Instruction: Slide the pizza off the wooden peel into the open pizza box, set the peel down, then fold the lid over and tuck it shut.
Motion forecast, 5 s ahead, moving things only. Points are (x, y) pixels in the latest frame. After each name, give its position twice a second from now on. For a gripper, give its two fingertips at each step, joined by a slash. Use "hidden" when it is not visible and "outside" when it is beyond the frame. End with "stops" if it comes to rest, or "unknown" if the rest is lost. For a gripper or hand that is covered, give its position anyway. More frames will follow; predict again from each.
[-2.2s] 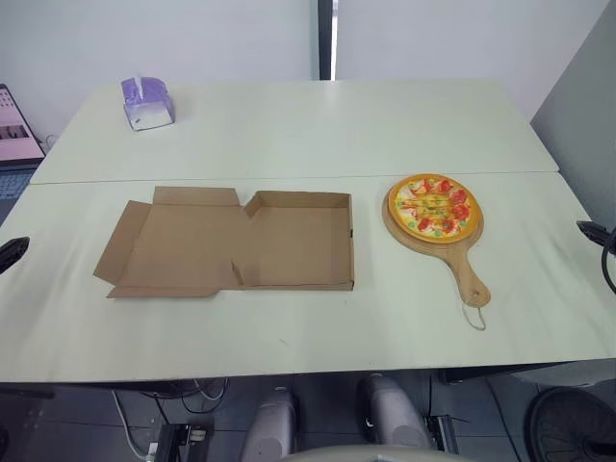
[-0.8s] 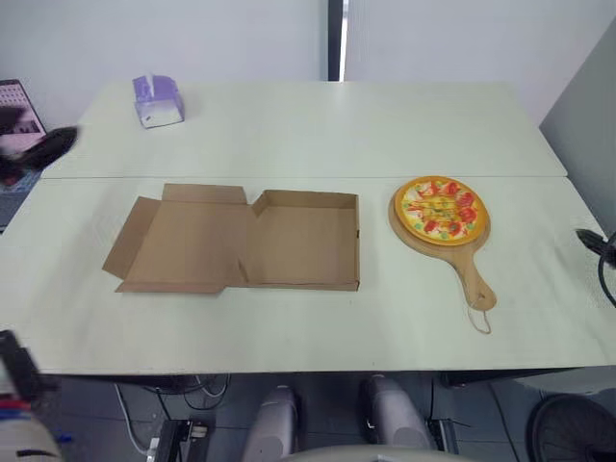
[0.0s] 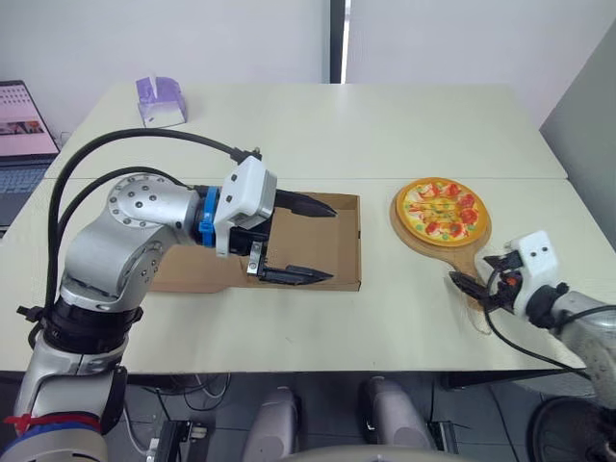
toy pizza: (442, 212) (437, 211) (430, 205) (385, 178) (335, 154) (314, 194) (304, 243) (305, 244) (306, 245) (306, 246) (301, 247)
wooden pizza peel: (445, 232) (441, 231) (434, 226) (393, 196) (347, 168) (329, 164) (333, 157) (383, 182) (434, 206) (472, 229) (464, 230)
cardboard pizza box: (240, 241) (237, 241) (236, 242) (236, 241) (236, 240) (231, 238) (226, 237) (229, 239) (232, 240) (235, 242) (229, 245)
left gripper: (338, 214)/(334, 276) (343, 212)/(342, 276) (334, 186)/(338, 249) (271, 163)/(286, 217) (210, 148)/(235, 193) (211, 151)/(236, 196) (224, 152)/(247, 199) (268, 157)/(283, 209) (312, 162)/(319, 218) (345, 165)/(346, 225) (271, 163)/(295, 196)
right gripper: (449, 273)/(483, 258) (449, 271)/(469, 262) (449, 263)/(465, 255) (422, 231)/(436, 218) (389, 202)/(401, 183) (376, 200)/(387, 179) (382, 200)/(393, 179) (423, 224)/(437, 208) (464, 248)/(481, 236) (495, 267)/(517, 257) (461, 196)/(495, 168)

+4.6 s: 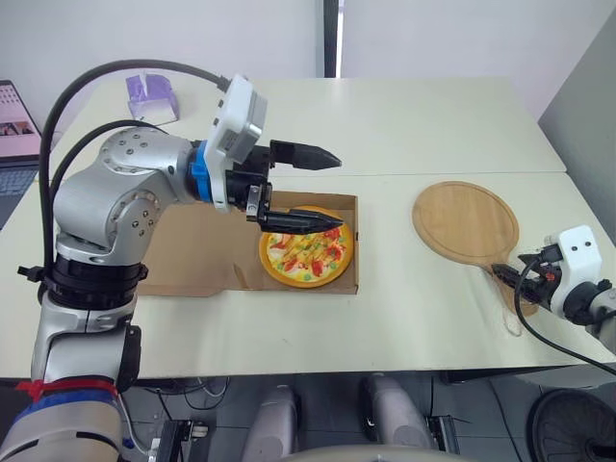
toy pizza: (306, 246) (299, 247) (305, 247) (307, 247) (306, 247) (307, 248) (309, 248) (311, 248) (313, 244) (316, 237) (321, 230)
cardboard pizza box: (235, 242) (227, 245) (234, 242) (237, 241) (235, 242) (236, 242) (239, 242) (242, 243) (241, 222) (251, 198) (269, 178)
left gripper: (343, 164)/(344, 223) (253, 163)/(283, 190) (141, 261)/(140, 314) (82, 315)/(64, 382) (105, 298)/(92, 351) (123, 283)/(119, 311) (135, 282)/(133, 302) (147, 280)/(147, 294) (149, 241)/(148, 250) (166, 199)/(164, 206) (192, 167)/(191, 173)
right gripper: (492, 266)/(518, 256) (453, 178)/(490, 146) (374, 222)/(385, 173) (326, 253)/(322, 193) (327, 260)/(323, 199) (328, 258)/(324, 197) (328, 256)/(325, 195) (329, 253)/(326, 193) (332, 245)/(333, 187) (341, 234)/(346, 180) (353, 221)/(363, 173)

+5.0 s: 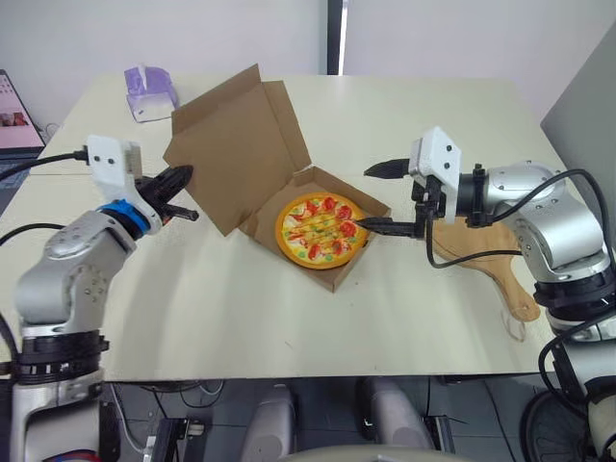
toy pizza: (321, 230) (322, 228) (324, 227) (325, 225) (317, 226) (312, 224) (316, 218) stops
cardboard pizza box: (269, 178) (277, 172) (282, 171) (287, 168) (302, 173) (314, 175) (316, 172) (315, 172) stops
left gripper: (192, 167)/(191, 173) (200, 153)/(201, 160) (207, 148)/(208, 155) (213, 142)/(214, 149) (237, 130)/(237, 137) (257, 118)/(256, 126) (259, 116)/(258, 123) (260, 116)/(259, 123) (258, 116)/(256, 123) (252, 116)/(252, 123) (247, 116)/(247, 123)
right gripper: (353, 221)/(363, 173) (382, 206)/(396, 167) (388, 204)/(393, 185) (392, 209)/(392, 205) (379, 237)/(379, 233) (373, 235)/(375, 228) (376, 158)/(397, 138) (370, 122)/(391, 107) (368, 110)/(380, 102) (365, 109)/(375, 103) (363, 108)/(371, 103)

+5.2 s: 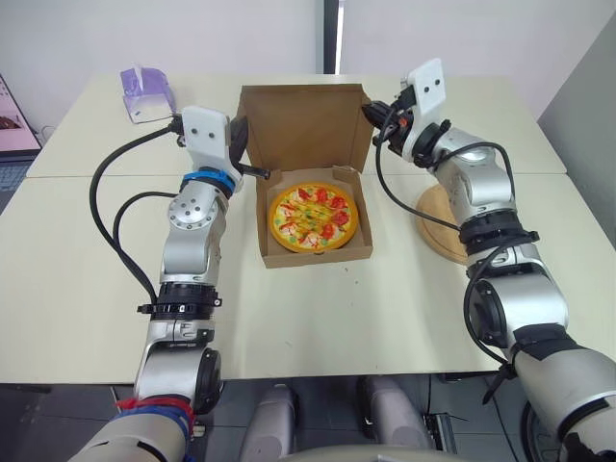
toy pizza: (313, 218) (313, 218) (313, 218) (313, 218) (311, 219) (310, 219) (302, 220) (298, 221) (301, 220) stops
cardboard pizza box: (310, 173) (308, 168) (306, 163) (308, 176) (309, 191) (307, 204) (296, 217) (293, 217) (299, 215) stops
left gripper: (244, 116)/(245, 123) (244, 109)/(245, 116) (244, 102)/(245, 109) (247, 118)/(248, 125) (247, 139)/(248, 145) (247, 160)/(248, 167) (237, 186)/(239, 193) (232, 184)/(234, 191) (231, 184)/(233, 191) (233, 187)/(235, 193) (240, 203)/(242, 210)
right gripper: (362, 108)/(369, 103) (359, 99)/(366, 95) (356, 91)/(363, 87) (359, 112)/(365, 108) (358, 142)/(364, 139) (358, 170)/(364, 166) (347, 191)/(353, 187) (345, 193)/(350, 189) (338, 214)/(363, 192) (365, 140)/(372, 130) (339, 182)/(342, 177)

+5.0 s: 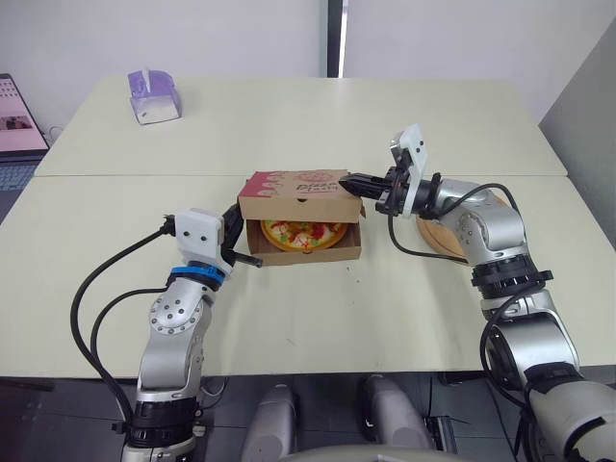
left gripper: (240, 203)/(242, 210) (222, 217)/(250, 235) (213, 214)/(230, 227) (252, 200)/(251, 204) (245, 207)/(244, 210) (214, 198)/(214, 202) (240, 222)/(239, 226) (253, 222)/(252, 226) (262, 216)/(261, 220) (269, 212)/(268, 215) (268, 216)/(267, 218)
right gripper: (339, 182)/(342, 177) (335, 192)/(338, 187) (335, 200)/(338, 196) (334, 205)/(336, 201) (333, 207)/(336, 203) (333, 206)/(336, 202) (334, 205)/(337, 201) (337, 205)/(339, 201) (340, 205)/(342, 201) (344, 207)/(346, 204) (351, 218)/(352, 215)

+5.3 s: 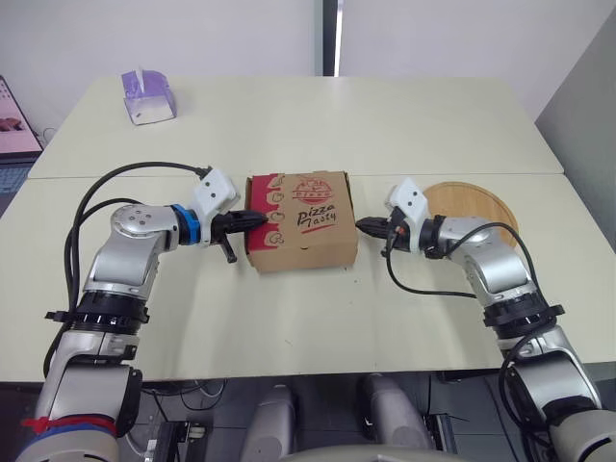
left gripper: (268, 218)/(267, 220) (272, 205)/(271, 209) (273, 202)/(272, 206) (273, 205)/(272, 209) (275, 207)/(274, 210) (276, 208)/(275, 211) (276, 208)/(275, 211) (276, 208)/(275, 211) (277, 208)/(276, 211) (278, 211)/(277, 214) (277, 215)/(276, 218)
right gripper: (355, 225)/(356, 222) (352, 231)/(358, 193) (339, 259)/(341, 211) (332, 255)/(334, 209) (333, 251)/(337, 206) (337, 256)/(339, 210) (338, 255)/(341, 208) (336, 246)/(343, 200) (336, 243)/(344, 197) (333, 246)/(342, 200) (329, 251)/(339, 206)

